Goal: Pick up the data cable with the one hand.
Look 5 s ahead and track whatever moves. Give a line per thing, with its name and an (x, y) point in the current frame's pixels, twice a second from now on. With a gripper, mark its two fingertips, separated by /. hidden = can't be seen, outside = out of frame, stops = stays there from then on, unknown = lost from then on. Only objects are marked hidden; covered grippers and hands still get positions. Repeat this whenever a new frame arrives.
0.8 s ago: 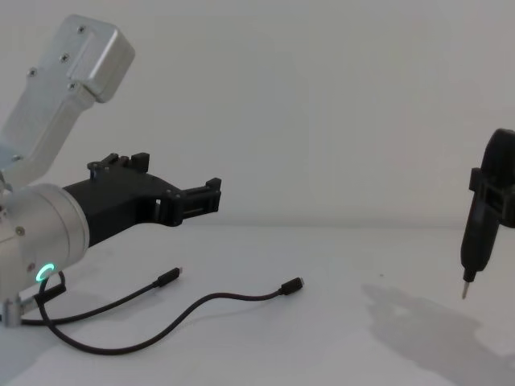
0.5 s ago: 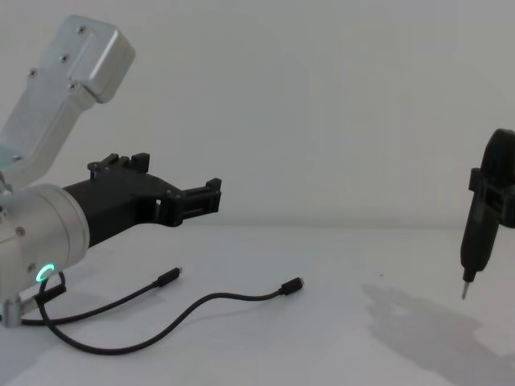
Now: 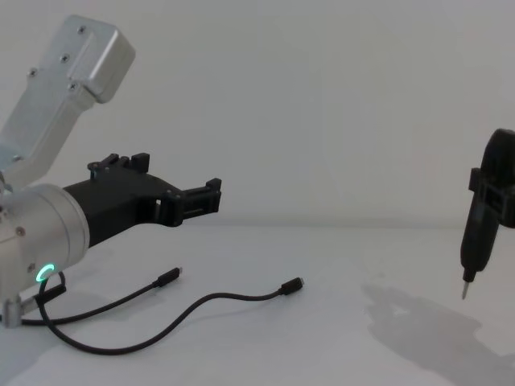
black voltage tester pen: (488, 205) (484, 201) (451, 174) (382, 130) (377, 124) (374, 120) (379, 126) (377, 127) (376, 127) (373, 133) (359, 159)
left gripper: (215, 187)/(142, 162) (219, 185)/(147, 160) (236, 186)/(167, 158) (252, 218)/(192, 187) (247, 263)/(193, 227) (246, 300)/(198, 259) (263, 306)/(212, 267) (240, 313)/(192, 279) (224, 313)/(182, 284) (211, 308)/(184, 289) (199, 302)/(189, 294)
right gripper: (476, 179)/(497, 176) (473, 175)/(493, 172) (442, 150)/(462, 148) (374, 107)/(394, 105) (369, 100)/(389, 100) (366, 96)/(386, 96) (371, 102)/(390, 102) (369, 103)/(388, 103) (368, 103)/(387, 104) (365, 109)/(385, 110) (352, 135)/(370, 136)

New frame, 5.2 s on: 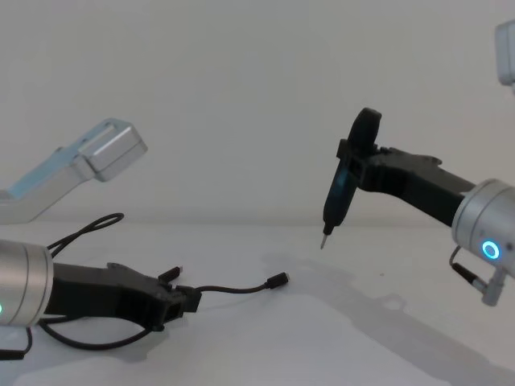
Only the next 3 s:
black voltage tester pen: (350, 173) (335, 180) (322, 191) (313, 200) (309, 203) stops
right gripper: (344, 150)/(362, 150) (328, 157)/(347, 158) (316, 169)/(335, 169) (307, 177)/(326, 177) (301, 180)/(321, 180) stops

